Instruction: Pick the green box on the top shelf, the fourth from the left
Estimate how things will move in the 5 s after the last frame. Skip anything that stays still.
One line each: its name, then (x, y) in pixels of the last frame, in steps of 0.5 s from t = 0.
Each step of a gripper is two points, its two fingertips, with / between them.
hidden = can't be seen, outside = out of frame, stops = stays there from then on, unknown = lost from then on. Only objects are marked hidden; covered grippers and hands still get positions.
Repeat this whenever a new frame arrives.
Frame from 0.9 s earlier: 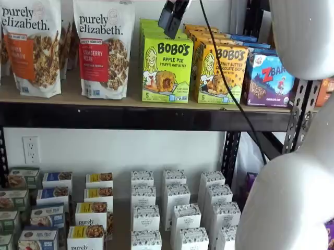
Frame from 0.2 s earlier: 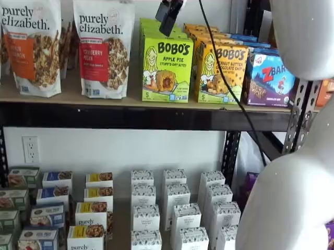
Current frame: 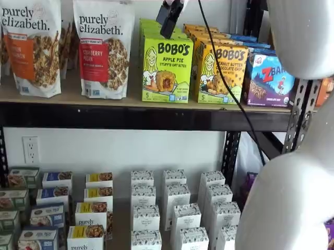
robot gripper: (165, 37)/(160, 23) (168, 42)/(162, 29) (169, 48)/(163, 34) (170, 52)/(165, 36) (171, 56)/(166, 39) (170, 59)/(166, 40) (169, 61)/(165, 42) (168, 61)/(165, 43) (166, 61)/(165, 46) (165, 59)/(165, 48) (167, 58)/(166, 49)

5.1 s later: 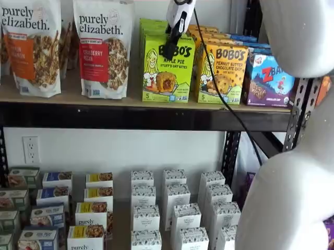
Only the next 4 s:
green Bobo's apple pie box: (168, 69) (166, 68) (165, 68) (170, 66) (177, 64) (185, 62) (193, 64) (197, 71) (201, 79)
robot gripper: (168, 57)/(166, 48) (166, 57)/(165, 48) (164, 56)/(164, 47) (168, 54)/(167, 45) (175, 51)/(173, 42) (183, 48)/(181, 39) (192, 49)/(189, 40) (196, 54)/(193, 45) (201, 62)/(197, 53)

